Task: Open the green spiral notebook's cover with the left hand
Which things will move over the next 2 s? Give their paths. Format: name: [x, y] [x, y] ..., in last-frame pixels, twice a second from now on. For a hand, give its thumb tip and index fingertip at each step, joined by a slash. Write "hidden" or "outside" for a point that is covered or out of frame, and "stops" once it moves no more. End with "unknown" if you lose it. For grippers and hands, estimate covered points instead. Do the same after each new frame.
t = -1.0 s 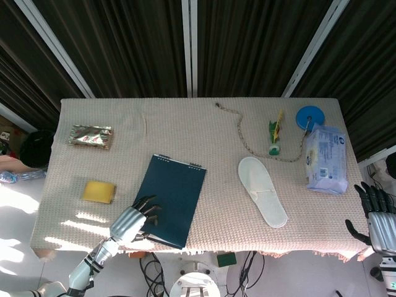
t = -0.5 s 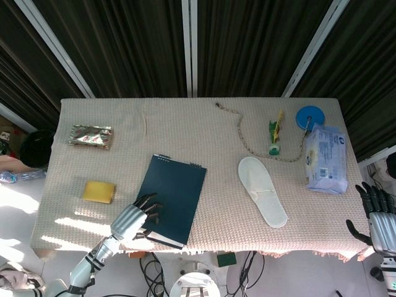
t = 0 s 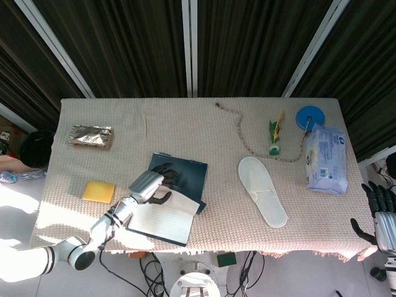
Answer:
dark green spiral notebook: [168, 199] [175, 184] [180, 168] [177, 170] [176, 171]
left robot hand: [171, 192]/[175, 183] [189, 138]/[191, 128] [195, 113]/[194, 86] [195, 105]/[191, 72] [150, 166]/[146, 131]
right robot hand: [352, 219]/[362, 184] [359, 216]/[372, 182] [360, 216]/[373, 181] [360, 216]/[373, 182] [354, 215]/[366, 181]

